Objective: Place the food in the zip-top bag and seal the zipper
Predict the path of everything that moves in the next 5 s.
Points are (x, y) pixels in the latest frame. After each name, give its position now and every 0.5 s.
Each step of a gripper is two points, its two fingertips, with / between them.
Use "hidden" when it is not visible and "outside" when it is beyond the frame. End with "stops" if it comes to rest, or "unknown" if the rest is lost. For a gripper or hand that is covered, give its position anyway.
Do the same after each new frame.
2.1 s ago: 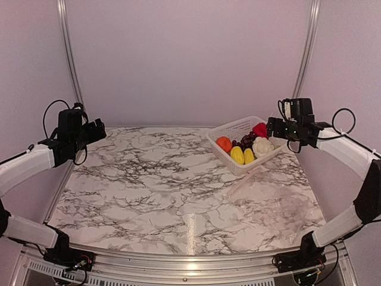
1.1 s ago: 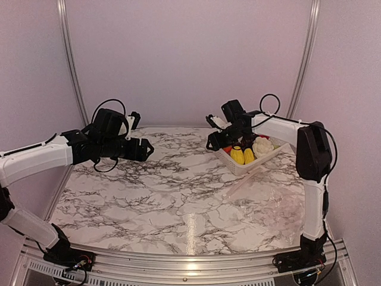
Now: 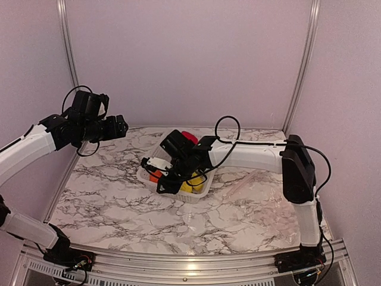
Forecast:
white plastic basket: (177, 170) (169, 173) (169, 173) (165, 172) (158, 171) (153, 170) stops
clear zip-top bag: (271, 204) (271, 204) (271, 204) (271, 204) (271, 204) (270, 204) (261, 203) (251, 203) (251, 203) (252, 202) (249, 190)
yellow corn cob: (183, 187) (170, 194) (170, 194) (168, 193) (164, 190) (161, 188) stops
yellow corn cob: (195, 181) (182, 188) (182, 188) (179, 186) (173, 183) (168, 180) stops
white cauliflower: (198, 160) (188, 166) (188, 166) (182, 165) (174, 162) (167, 160) stops
red bell pepper: (188, 140) (174, 147) (174, 147) (168, 147) (158, 146) (151, 145) stops
purple grape bunch: (176, 163) (164, 169) (164, 169) (160, 169) (152, 168) (146, 168) stops
small orange pumpkin: (158, 178) (148, 191) (148, 191) (145, 191) (141, 190) (137, 190) stops
robot's left gripper: (109, 132)/(128, 127) (126, 156)/(140, 152) (137, 161)/(146, 160) (137, 163)/(140, 162) (119, 163)/(126, 162) (109, 153)/(123, 151) (108, 146)/(122, 143) (110, 147)/(123, 144) (114, 152)/(126, 146) (115, 156)/(127, 151) (134, 152)/(145, 146)
robot's right gripper: (159, 191)/(161, 189) (157, 183)/(163, 174) (209, 157)/(219, 153) (242, 170)/(253, 171) (242, 182)/(256, 185) (237, 174)/(249, 178) (228, 175)/(237, 177) (208, 186)/(218, 184) (206, 184)/(216, 183) (216, 192)/(217, 192) (220, 171)/(220, 171)

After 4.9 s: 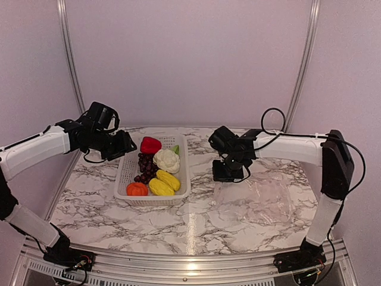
clear zip-top bag: (254, 198) (232, 158) (230, 157) (229, 155) (228, 154) (229, 144) (239, 144) (249, 146) (252, 147) (253, 148) (252, 150)
robot's left gripper: (125, 153)/(136, 148) (183, 149)/(196, 145) (193, 150)/(204, 147) (203, 147)/(203, 147) (205, 144)/(205, 144) (203, 144)/(203, 144) (199, 143)/(209, 140) (175, 133)/(193, 129) (147, 164)/(165, 161) (147, 182)/(161, 178) (150, 189)/(166, 183)
robot's right gripper: (220, 180)/(220, 180) (211, 145)/(211, 145) (205, 146)/(205, 146) (212, 145)/(220, 144) (209, 144)/(217, 144) (223, 137)/(223, 137) (232, 128)/(232, 128) (248, 133)/(248, 133) (247, 134)/(247, 134) (243, 138)/(243, 138) (242, 140)/(242, 140)

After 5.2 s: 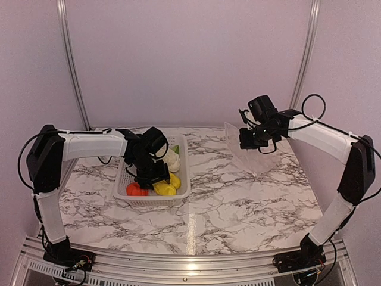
clear zip-top bag: (252, 151) (252, 150) (253, 149) (251, 150) (250, 150) (247, 150) (242, 147) stops
yellow corn cob: (164, 188) (163, 188) (161, 187) (160, 187) (161, 185) (172, 153) (198, 111) (212, 102) (212, 108) (218, 124) (232, 137)
robot's left gripper: (154, 189)/(169, 183) (156, 188)/(168, 183) (154, 180)/(168, 175) (148, 186)/(165, 182) (156, 186)/(169, 182) (162, 155)/(175, 151) (191, 98)/(202, 93) (208, 104)/(219, 99) (201, 108)/(212, 103) (206, 112)/(219, 106) (202, 73)/(222, 61)
robot's right gripper: (242, 144)/(242, 144) (242, 142)/(242, 142) (242, 142)/(242, 142) (240, 144)/(240, 144) (239, 143)/(239, 143) (234, 145)/(234, 145) (229, 138)/(229, 138) (228, 130)/(228, 130) (228, 124)/(228, 124) (224, 115)/(224, 115) (232, 121)/(232, 121)

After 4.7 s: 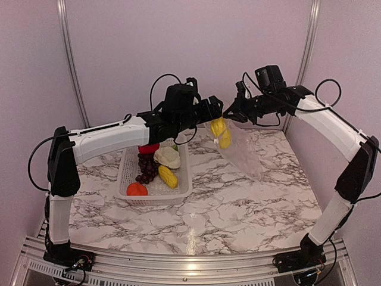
clear zip-top bag: (235, 145) (243, 147) (251, 149) (255, 150) (243, 152) (236, 154) (238, 155) (238, 146) stops
yellow corn cob: (221, 132) (240, 141) (259, 149) (272, 156) (260, 160) stops
robot's left gripper: (203, 111)/(222, 104) (187, 75)/(209, 65) (168, 128)/(190, 128) (176, 134)/(195, 132) (203, 150)/(215, 147) (211, 151)/(211, 151) (213, 149)/(213, 149) (205, 152)/(209, 150) (182, 129)/(198, 126) (148, 152)/(167, 144) (153, 160)/(169, 148)
robot's right gripper: (224, 115)/(224, 115) (254, 114)/(254, 114) (252, 136)/(252, 136) (241, 141)/(241, 141) (222, 140)/(222, 140) (219, 143)/(221, 144) (224, 152)/(225, 152) (237, 130)/(237, 130) (231, 133)/(231, 133) (227, 133)/(227, 133) (226, 133)/(226, 133)

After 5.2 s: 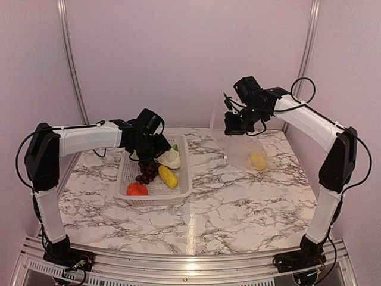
clear zip-top bag: (239, 144) (239, 145) (240, 146) (239, 146) (238, 146) (238, 146) (237, 146) (235, 147) (236, 150) (236, 152) (232, 154)
yellow corn cob: (258, 160) (258, 160) (258, 160) (258, 160) (257, 160) (256, 160) (255, 160) (254, 166) (253, 174) stops
white cauliflower: (168, 157) (168, 157) (169, 155) (176, 144) (187, 127) (202, 127) (206, 131) (209, 132) (214, 128) (215, 133) (217, 145)
robot's left gripper: (155, 162)/(169, 150) (158, 163)/(171, 151) (159, 160)/(170, 150) (162, 153)/(169, 147) (176, 130)/(182, 124) (196, 120)/(200, 116) (196, 130)/(201, 127) (200, 131)/(205, 128) (206, 129)/(211, 127) (209, 134)/(213, 133) (205, 138)/(215, 134)
robot's right gripper: (226, 133)/(226, 133) (228, 135)/(228, 135) (230, 137)/(230, 137) (231, 138)/(231, 138) (227, 137)/(227, 137) (222, 134)/(222, 134) (221, 132)/(221, 132) stops

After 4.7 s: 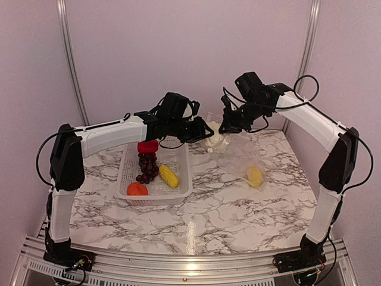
clear zip-top bag: (236, 153) (230, 155) (233, 154) (233, 155) (234, 149) (237, 136) (238, 136) (233, 144) (231, 145) stops
yellow corn cob: (255, 176) (254, 174) (258, 173) (257, 173) (252, 172) (246, 166) (251, 157) stops
white cauliflower: (215, 135) (218, 151) (240, 166) (239, 167) (236, 162) (232, 152) (235, 151) (233, 154) stops
robot's left gripper: (209, 136)/(213, 134) (202, 133)/(217, 129) (189, 123)/(204, 118) (188, 161)/(199, 158) (211, 134)/(211, 134) (216, 120)/(216, 120) (212, 123)/(220, 117) (175, 133)/(194, 127) (146, 126)/(167, 124) (126, 162)/(145, 162) (126, 178)/(146, 178)
robot's right gripper: (219, 132)/(219, 132) (220, 131)/(220, 131) (220, 135)/(220, 135) (220, 133)/(220, 133) (229, 128)/(229, 128) (246, 109)/(246, 109) (247, 114)/(247, 114) (229, 128)/(229, 128) (228, 129)/(228, 129) stops

